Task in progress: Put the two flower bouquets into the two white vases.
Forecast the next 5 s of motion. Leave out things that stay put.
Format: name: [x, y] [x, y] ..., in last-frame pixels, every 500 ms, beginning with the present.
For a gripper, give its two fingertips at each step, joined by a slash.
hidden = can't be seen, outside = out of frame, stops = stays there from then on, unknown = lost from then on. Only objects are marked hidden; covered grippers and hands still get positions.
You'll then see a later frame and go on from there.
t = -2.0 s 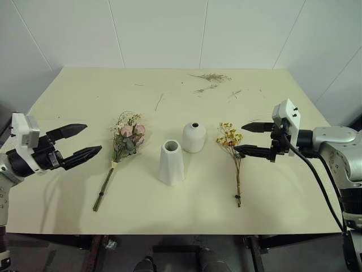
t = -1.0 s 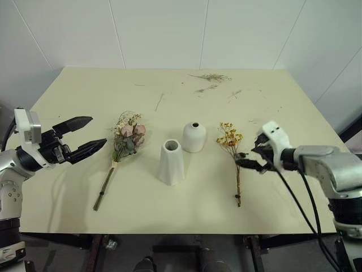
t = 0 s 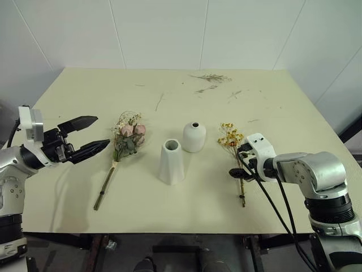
yellow flower bouquet: [236, 158] [231, 119] [223, 70] [206, 33] [197, 42] [188, 51] [187, 63] [184, 73] [179, 80] [174, 87] [175, 88]
pink rose bouquet: [120, 152] [119, 152] [117, 153] [115, 154] [115, 154] [115, 154] [115, 154] [115, 154] stops
left gripper: [98, 118]/[111, 140] [102, 117]/[114, 139] [105, 117]/[117, 139] [107, 116]/[119, 139] [108, 117]/[119, 139] [108, 117]/[119, 139] [100, 120]/[112, 142] [93, 116]/[105, 139] [89, 111]/[102, 134] [85, 105]/[98, 129] [88, 107]/[101, 130]
right gripper: [239, 164]/[229, 172] [232, 135]/[225, 140] [223, 94]/[217, 98] [205, 66]/[200, 68] [199, 74]/[194, 77] [193, 83]/[188, 86] [192, 93]/[188, 95] [192, 99]/[185, 102] [191, 102]/[182, 107] [189, 106]/[178, 112] [195, 106]/[178, 117]

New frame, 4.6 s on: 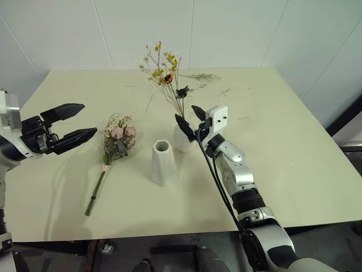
yellow flower bouquet: [174, 88] [175, 88] [176, 88] [176, 88] [176, 88] [176, 89] [176, 89] [183, 90] [182, 96] [173, 100] [174, 101]
left gripper: [85, 105]/[98, 129] [89, 107]/[101, 130] [92, 109]/[105, 131] [95, 111]/[108, 132] [95, 111]/[108, 132] [95, 110]/[109, 131] [95, 110]/[109, 131] [96, 110]/[110, 131] [96, 110]/[110, 131] [96, 111]/[111, 131] [98, 114]/[113, 131]
right gripper: [191, 105]/[175, 114] [196, 107]/[179, 117] [200, 108]/[182, 120] [202, 109]/[184, 123] [191, 112]/[174, 124] [187, 108]/[173, 118] [185, 109]/[181, 112] [189, 110]/[184, 113] [187, 116]/[183, 118] [192, 114]/[174, 125] [202, 116]/[186, 132]

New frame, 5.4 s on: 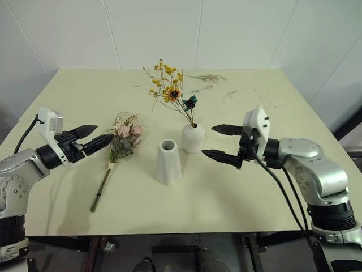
yellow flower bouquet: [178, 100] [179, 100] [181, 100] [184, 100] [186, 101] stops
pink rose bouquet: [118, 153] [119, 153] [120, 152] [116, 121] [106, 70] [95, 19] [123, 14] [158, 37] [161, 48] [159, 56] [163, 50]
left gripper: [98, 126]/[115, 135] [114, 159]/[121, 161] [119, 168]/[123, 169] [119, 139]/[122, 141] [115, 92]/[120, 94] [112, 46]/[117, 48] [142, 40]/[147, 44] [175, 77]/[179, 80] [174, 90]/[178, 94] [172, 94]/[175, 98] [174, 92]/[177, 95]
right gripper: [211, 128]/[201, 151] [216, 120]/[208, 144] [216, 121]/[210, 147] [219, 121]/[212, 147] [222, 122]/[215, 148] [226, 122]/[218, 148] [228, 127]/[221, 154] [236, 141]/[234, 170] [253, 138]/[255, 171] [255, 138]/[256, 170] [256, 138]/[256, 169]

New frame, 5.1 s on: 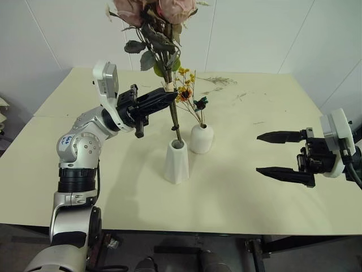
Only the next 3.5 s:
pink rose bouquet: [163, 48] [172, 55] [180, 63] [183, 69] [182, 71] [188, 100] [191, 105] [191, 105]
left gripper: [175, 91]/[178, 94] [180, 97]/[183, 101] [185, 104]/[188, 108] [186, 109]/[189, 113] [183, 109]/[186, 113] [177, 111]/[189, 128] [173, 106]/[182, 129] [144, 99]/[150, 124]
right gripper: [256, 138]/[256, 169] [260, 129]/[259, 162] [263, 120]/[263, 154] [265, 118]/[264, 151] [265, 119]/[264, 151] [265, 118]/[264, 150] [267, 117]/[266, 149] [269, 118]/[268, 149]

